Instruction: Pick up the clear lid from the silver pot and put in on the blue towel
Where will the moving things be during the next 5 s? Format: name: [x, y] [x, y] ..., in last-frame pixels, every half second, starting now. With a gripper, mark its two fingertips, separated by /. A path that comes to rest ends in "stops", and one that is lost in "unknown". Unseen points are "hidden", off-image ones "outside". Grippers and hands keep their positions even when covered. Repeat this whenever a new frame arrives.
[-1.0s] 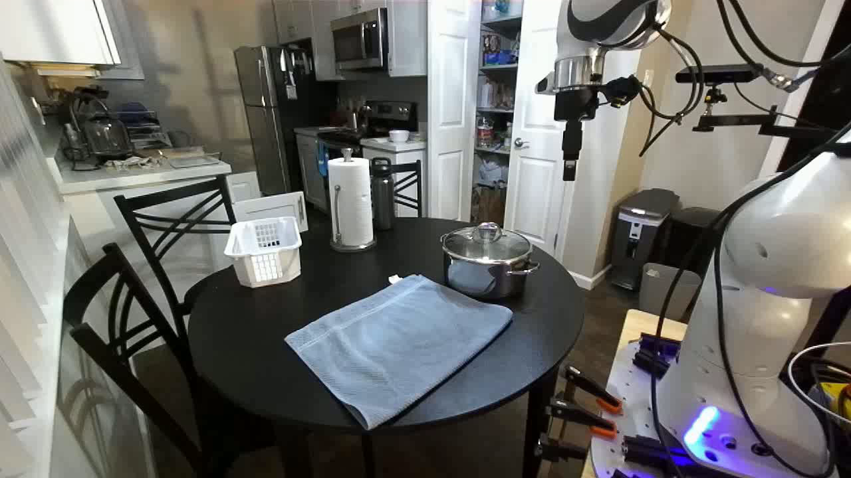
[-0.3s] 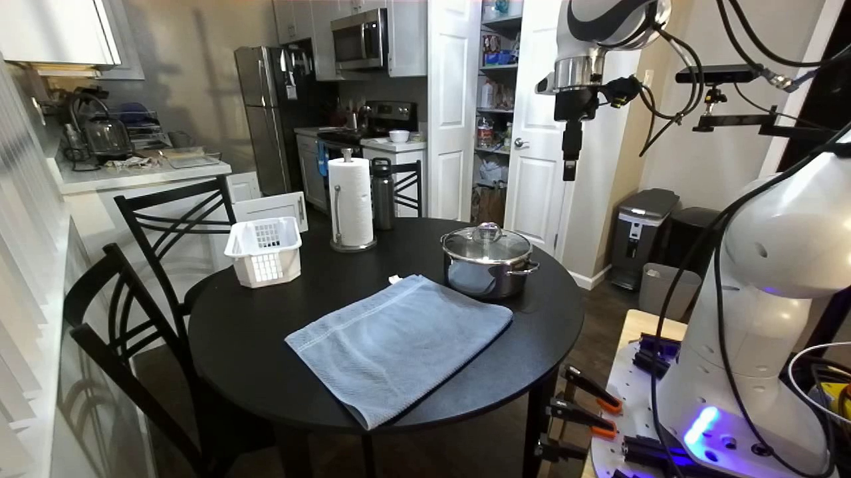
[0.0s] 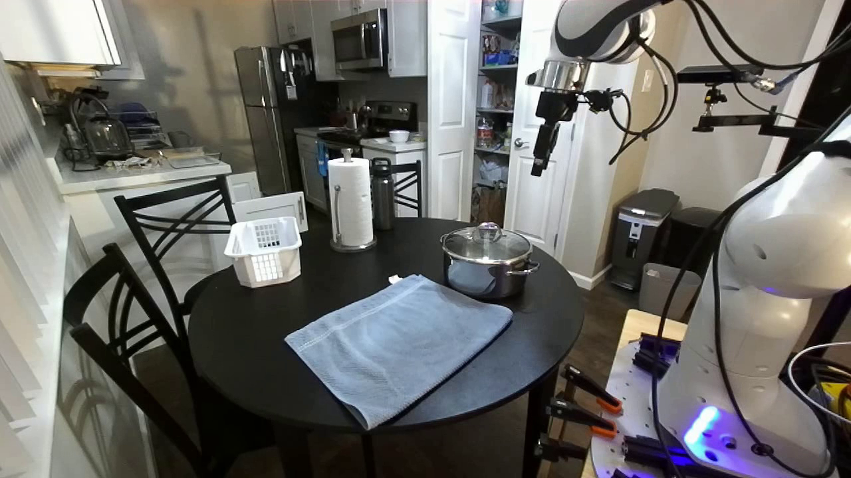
clear glass pot lid: [487, 243] [487, 243] [487, 243] [487, 243] [487, 243] [487, 243] [487, 243] [484, 233] [481, 224] [472, 220] [440, 239]
gripper: [542, 169]/[536, 176] [510, 183]/[505, 191] [501, 198]/[500, 209] [492, 207]/[496, 221] [487, 208]/[495, 221] [483, 214]/[493, 227] [482, 220]/[489, 229] [485, 226]/[487, 229] [485, 225]/[486, 227] [478, 196]/[479, 198] [445, 209]/[447, 212]

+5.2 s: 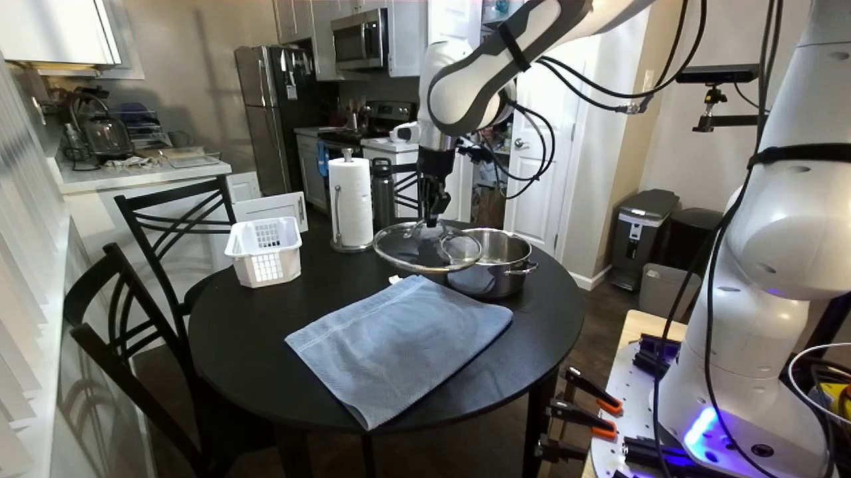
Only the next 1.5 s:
clear glass pot lid: [427, 247] [432, 286] [435, 292] [425, 297]
gripper: [429, 223]/[431, 226] [432, 263]/[435, 267] [434, 268]/[436, 271] [427, 275]/[429, 279]

